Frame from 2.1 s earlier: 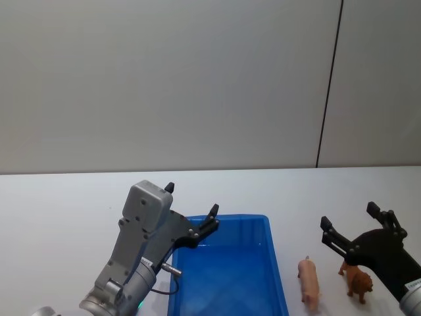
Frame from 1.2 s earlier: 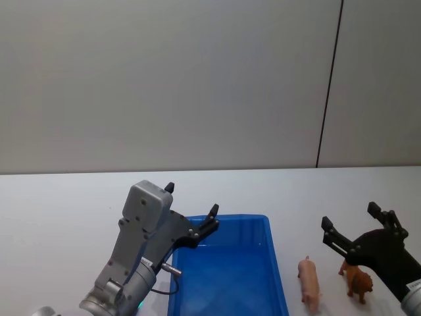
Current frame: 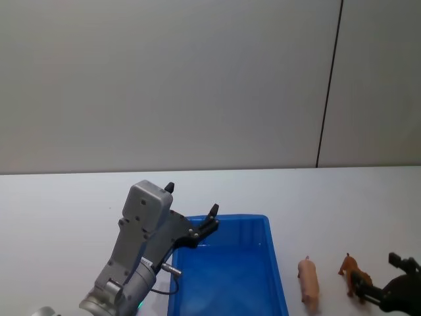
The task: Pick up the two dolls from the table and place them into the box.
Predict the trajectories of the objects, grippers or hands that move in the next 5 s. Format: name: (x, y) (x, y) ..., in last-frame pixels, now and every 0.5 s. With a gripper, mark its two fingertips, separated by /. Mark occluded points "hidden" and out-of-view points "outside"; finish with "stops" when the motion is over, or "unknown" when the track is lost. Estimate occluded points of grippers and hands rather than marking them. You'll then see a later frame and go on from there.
brown toy lion: (357, 278) (357, 278) (357, 278) (346, 253) (335, 228) (287, 215) (212, 286) (217, 285) stops
robot's right gripper: (353, 277)/(390, 259) (346, 286)/(382, 270) (348, 287)/(369, 278) (350, 275)/(365, 267) (330, 239)/(346, 230) (285, 228)/(299, 216) (245, 241)/(267, 222) (265, 237)/(296, 215) (297, 253)/(330, 233) (299, 278)/(331, 259) (296, 288)/(327, 270)

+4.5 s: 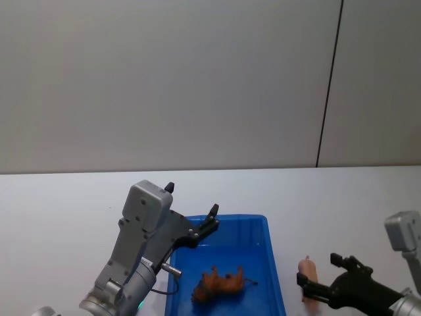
brown toy lion: (218, 285) (218, 285) (218, 285) (218, 285) (218, 285) (218, 285) (212, 282) (207, 280) stops
pink toy pig: (309, 284) (309, 284) (309, 283) (309, 274) (308, 253) (284, 228) (258, 269) (243, 300) (234, 299) stops
robot's left gripper: (171, 183)/(213, 204) (171, 183)/(213, 204) (171, 183)/(213, 204) (171, 183)/(213, 204) (171, 183)/(213, 204) (171, 183)/(213, 204) (171, 183)/(213, 204) (171, 183)/(213, 204) (171, 183)/(213, 204) (161, 185)/(204, 206) (124, 209)/(168, 228)
robot's right gripper: (299, 278)/(331, 259) (296, 288)/(327, 270) (296, 291)/(323, 277) (305, 286)/(317, 279) (306, 263)/(319, 256) (284, 235)/(297, 226) (247, 241)/(265, 227) (245, 244)/(275, 220) (281, 247)/(311, 222) (297, 250)/(328, 225) (302, 251)/(333, 226)

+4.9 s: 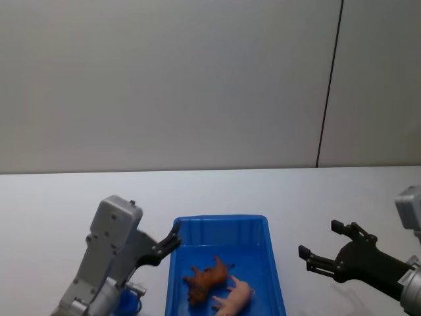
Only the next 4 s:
blue toy figure: (125, 301) (125, 301) (125, 301) (125, 301) (125, 300) (124, 295) (132, 268) (159, 236) hidden
robot's left gripper: (130, 203)/(173, 223) (113, 233)/(155, 253) (110, 258)/(150, 279) (107, 277)/(147, 295) (108, 285)/(146, 300) (116, 288)/(138, 297) (122, 257)/(140, 264) (166, 221)/(183, 229) (195, 201)/(228, 223)

